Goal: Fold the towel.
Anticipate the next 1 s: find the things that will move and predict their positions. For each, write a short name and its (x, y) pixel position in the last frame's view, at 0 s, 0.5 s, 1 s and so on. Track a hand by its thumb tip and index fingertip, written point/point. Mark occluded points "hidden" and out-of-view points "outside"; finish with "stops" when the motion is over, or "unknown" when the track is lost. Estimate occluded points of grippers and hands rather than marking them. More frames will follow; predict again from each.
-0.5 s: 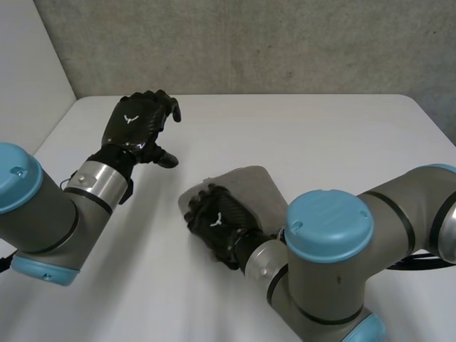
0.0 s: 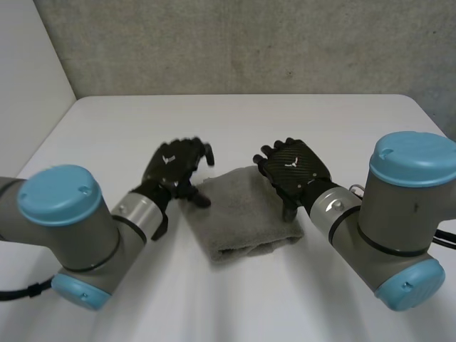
left hand: (207, 204)/(212, 164) (206, 237)/(209, 200) (151, 120)/(152, 58)
right hand: (288, 219)/(256, 160) (276, 245)/(247, 192) (316, 124)/(310, 40)

